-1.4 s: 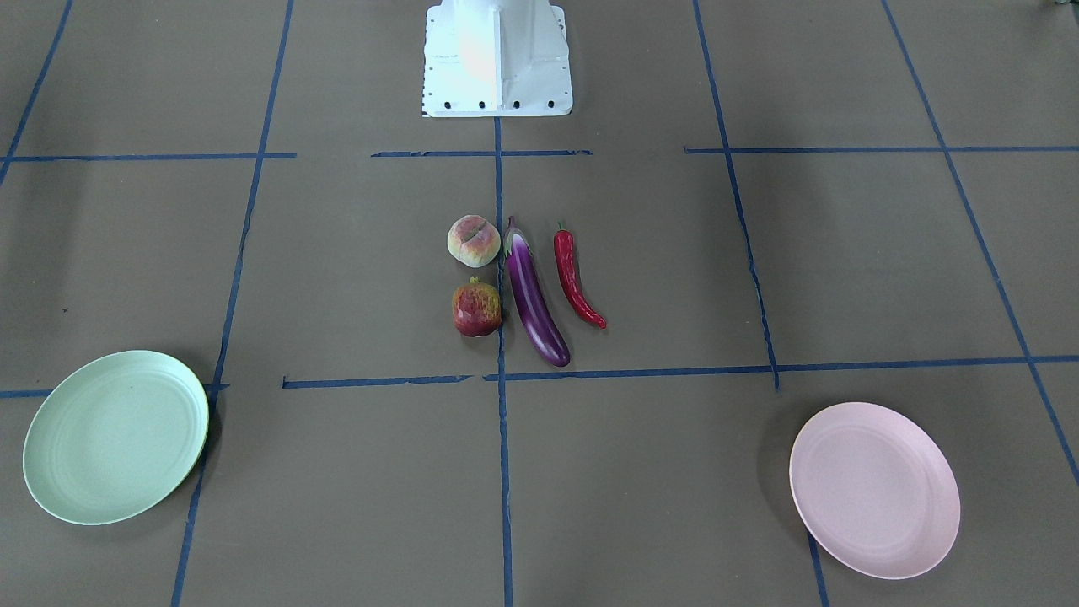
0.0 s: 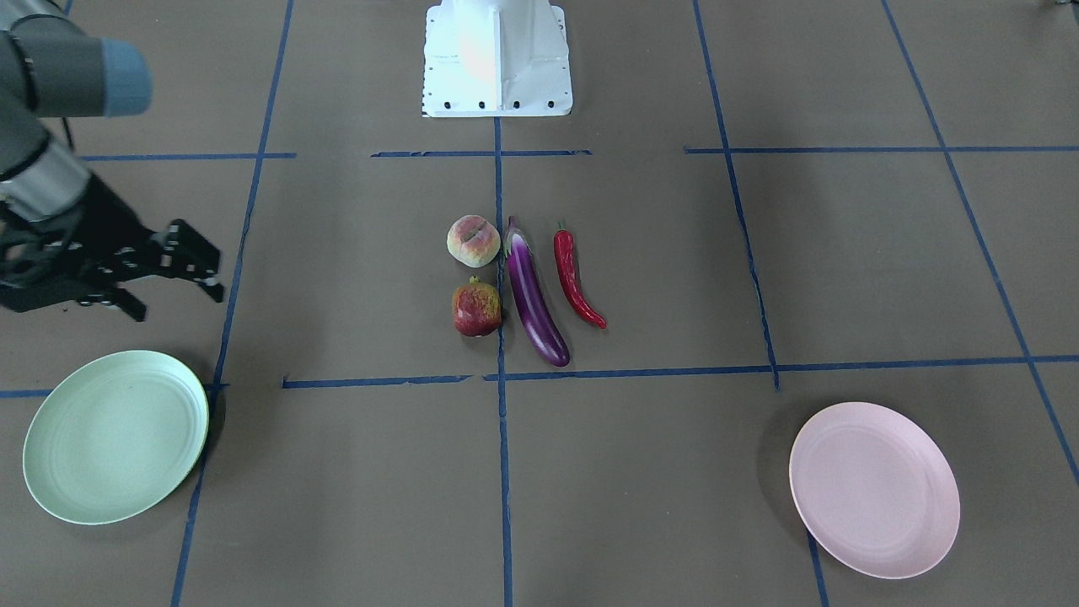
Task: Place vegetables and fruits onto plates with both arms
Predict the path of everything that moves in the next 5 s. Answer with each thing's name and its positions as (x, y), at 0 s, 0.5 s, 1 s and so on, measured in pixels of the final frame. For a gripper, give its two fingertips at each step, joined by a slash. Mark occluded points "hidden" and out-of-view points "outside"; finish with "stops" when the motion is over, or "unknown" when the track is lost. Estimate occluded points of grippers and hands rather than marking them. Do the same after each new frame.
red-green pomegranate: (477, 309) (477, 309) (477, 309) (477, 309) (468, 318) (403, 346) (209, 380) (63, 409) (60, 426) (57, 439) (56, 442)
robot's right gripper: (217, 297)/(144, 315) (455, 322)/(387, 328) (517, 319)/(454, 321) (504, 313)/(444, 314) (498, 313)/(447, 313) (443, 355)/(392, 356) (210, 403)/(152, 416) (83, 396)/(23, 412) (102, 390)/(24, 413) (236, 334)/(160, 351) (418, 246)/(351, 247)

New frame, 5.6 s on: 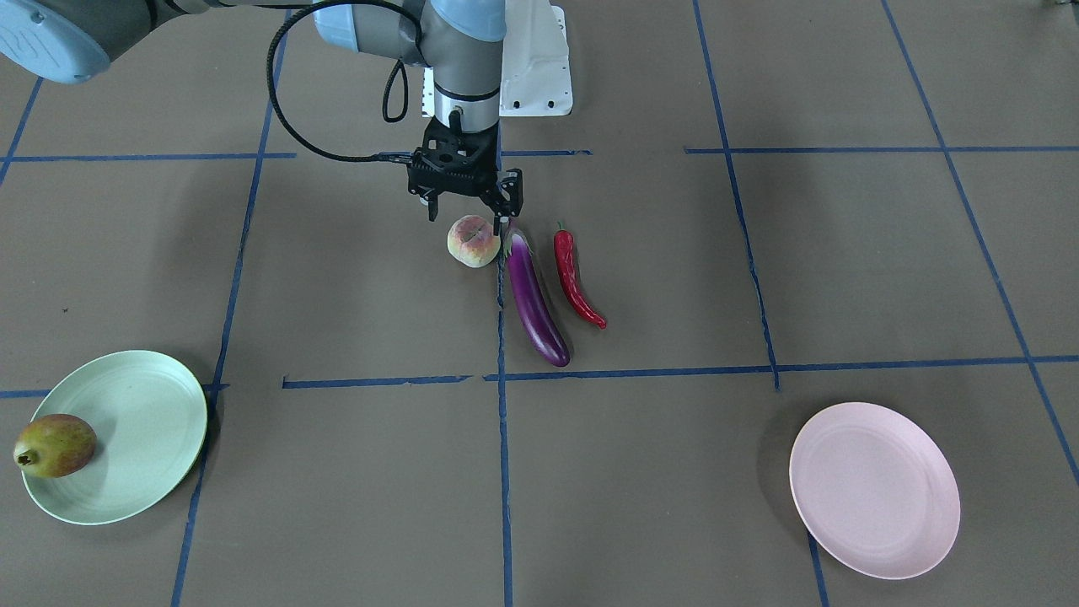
pale pink peach: (474, 241) (474, 241) (473, 241) (470, 241) (436, 250) (339, 287) (211, 342) (180, 360) (149, 378) (128, 389) (131, 383)
robot's right gripper: (493, 232)/(435, 219) (502, 247)/(446, 231) (494, 247)/(440, 230) (494, 246)/(443, 230) (477, 245)/(428, 236) (380, 281)/(324, 283) (234, 336)/(173, 346) (160, 379)/(98, 393) (152, 377)/(75, 394) (36, 362)/outside outside

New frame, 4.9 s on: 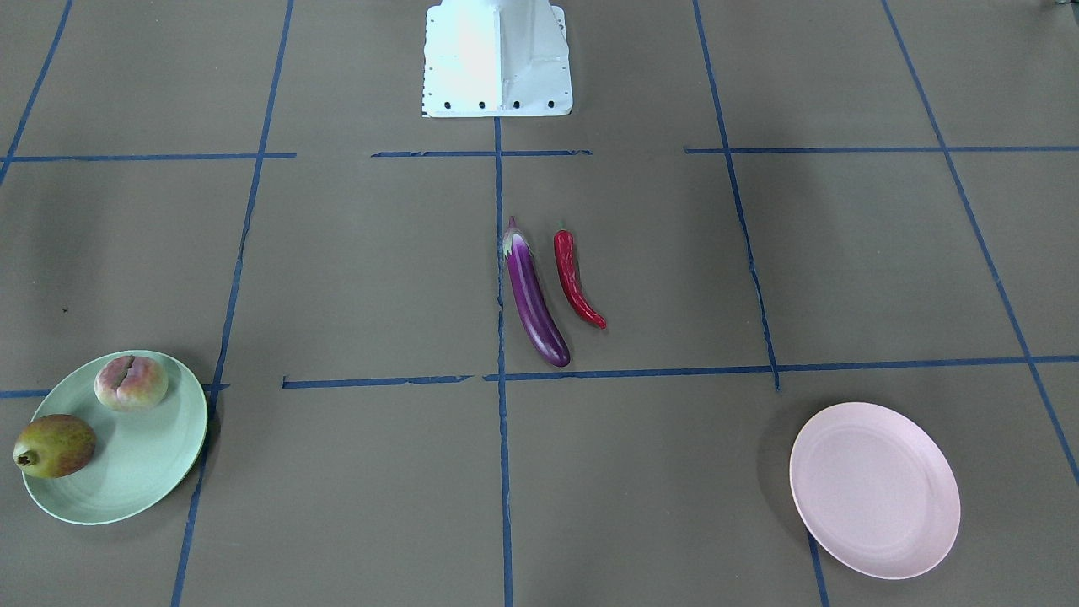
purple eggplant: (533, 298) (533, 298) (533, 298) (533, 298) (533, 298) (533, 298) (533, 299) (533, 302) (593, 340) (737, 428) (855, 501)
robot's left gripper: outside outside outside/(1015, 221) (827, 262)/(763, 247) (636, 273)/(577, 279) (567, 289)/(514, 302) (552, 285)/(505, 296) (540, 288)/(502, 296) (552, 314)/(530, 319) (744, 420)/(719, 425) (854, 485)/(833, 487)

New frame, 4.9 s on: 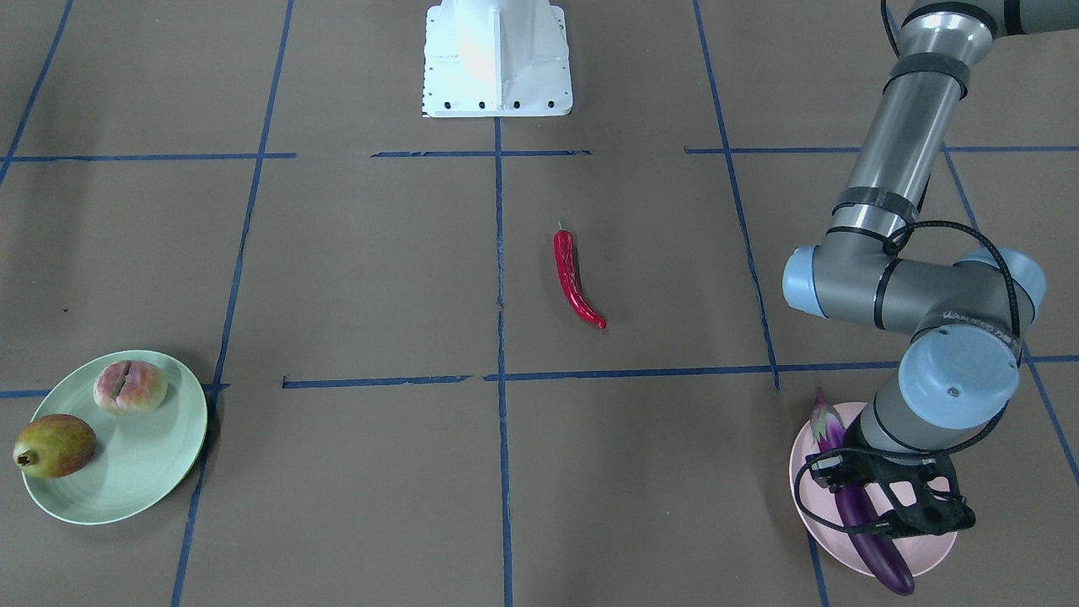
red chili pepper: (573, 280) (573, 280) (573, 280) (573, 280) (573, 280) (573, 280) (577, 283) (612, 309) (648, 335) (772, 410) (928, 505)
robot's left gripper: (851, 482)/(829, 484) (864, 488)/(823, 492) (879, 466)/(808, 476) (685, 344)/(621, 355) (577, 271)/(520, 278) (571, 260)/(515, 265) (585, 256)/(532, 262) (566, 254)/(545, 256) (596, 281)/(582, 283) (789, 390)/(773, 393) (918, 473)/(901, 475)

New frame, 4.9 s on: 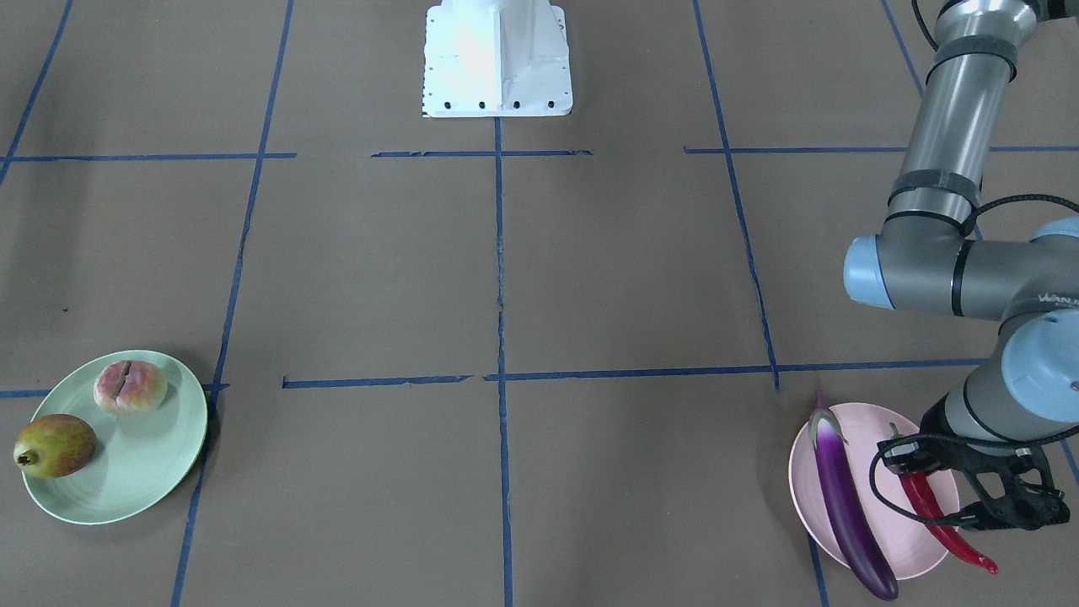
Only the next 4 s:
red chili pepper: (931, 504) (914, 506) (897, 508) stops
robot's left gripper: (915, 467)/(898, 468) (919, 481)/(884, 483) (1013, 453)/(942, 446) outside outside outside outside stops

